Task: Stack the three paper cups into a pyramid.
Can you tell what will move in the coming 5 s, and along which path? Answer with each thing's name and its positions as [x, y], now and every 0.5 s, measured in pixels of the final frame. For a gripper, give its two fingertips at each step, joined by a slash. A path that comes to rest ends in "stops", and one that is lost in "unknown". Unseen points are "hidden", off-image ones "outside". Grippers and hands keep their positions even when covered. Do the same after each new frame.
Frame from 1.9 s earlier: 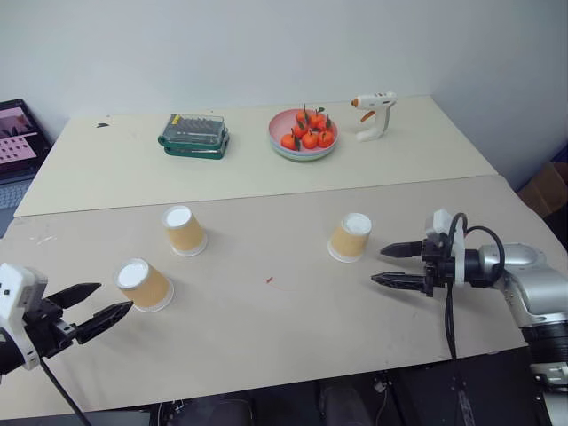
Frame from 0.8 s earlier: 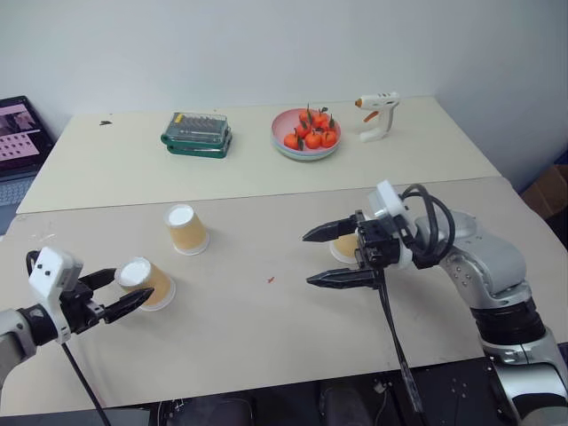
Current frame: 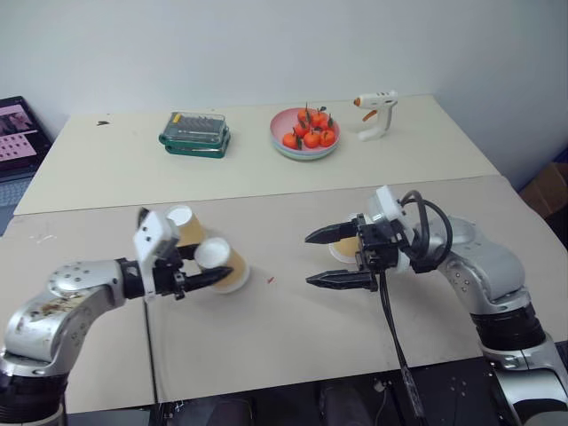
tan paper cup: [224, 265] [267, 270] [283, 264] [290, 261] [291, 260] [292, 260] [292, 259] [290, 260] [289, 260] [292, 259] [295, 258]
tan paper cup: [186, 231] [187, 230] [190, 229] [192, 228] [193, 227] [195, 227] [199, 231] [205, 241] [211, 252] [226, 263] [240, 263]
left gripper: [210, 248]/[233, 269] [260, 248]/[279, 275] [273, 244]/[291, 277] [260, 240]/[280, 271] [212, 241]/[238, 264] [164, 243]/[197, 257] [157, 234]/[190, 247] [180, 230]/[207, 247] [202, 225]/[224, 248] [225, 233]/[242, 257] [240, 230]/[258, 256]
right gripper: [304, 240]/[305, 280] [307, 241]/[305, 281] [332, 243]/[329, 280] [352, 239]/[346, 275] [348, 240]/[343, 277] [344, 242]/[341, 279] [343, 242]/[341, 278] [345, 238]/[341, 274] [347, 234]/[342, 270] stops

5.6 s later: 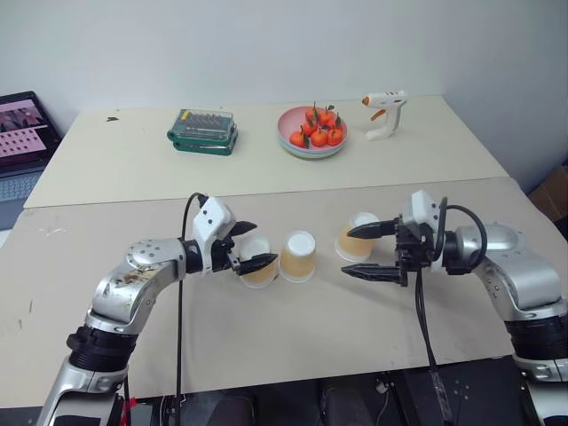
tan paper cup: [298, 256] [299, 256] [299, 256] [293, 256] [293, 256] [293, 256] [291, 256] [290, 256] [289, 256] [284, 251] [285, 249]
tan paper cup: [357, 237] [357, 237] [358, 237] [350, 235] [350, 235] [350, 235] [346, 232] [316, 229] [286, 227] [271, 223] [282, 216]
left gripper: [257, 225]/[278, 256] [258, 195]/[281, 230] [247, 181]/[269, 225] [280, 209]/[292, 254] [277, 213]/[291, 254] [268, 216]/[285, 254] [225, 219]/[248, 252] [221, 218]/[246, 250] [216, 218]/[244, 247] [216, 215]/[244, 244] [216, 214]/[244, 242]
right gripper: [346, 233]/[341, 269] [357, 231]/[351, 266] [390, 222]/[380, 253] [396, 229]/[378, 253] [377, 217]/[360, 243] [358, 209]/[342, 238] [354, 208]/[338, 231] [319, 202]/[312, 232] [283, 196]/[286, 233] [265, 192]/[268, 228] [275, 187]/[279, 222]

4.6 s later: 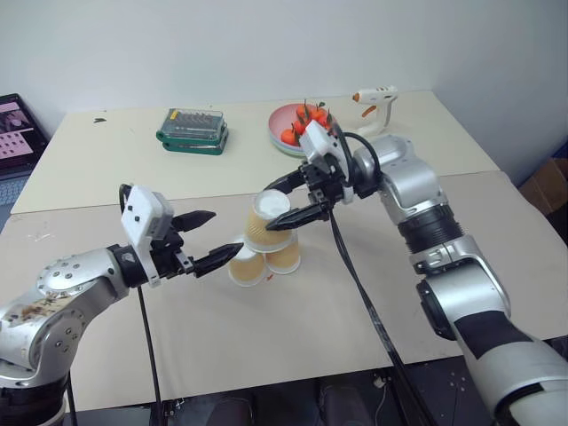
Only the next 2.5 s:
tan paper cup: [268, 222] [285, 215] [283, 209] [266, 219] [257, 225] [257, 224]
left gripper: [217, 214]/[244, 243] [216, 214]/[244, 241] [220, 209]/[246, 236] [220, 210]/[247, 237] [218, 209]/[245, 234] [216, 205]/[243, 231]
right gripper: [262, 192]/[265, 227] [278, 186]/[282, 220] [276, 178]/[280, 216] [257, 187]/[261, 225] [263, 185]/[268, 221] [288, 173]/[293, 204]

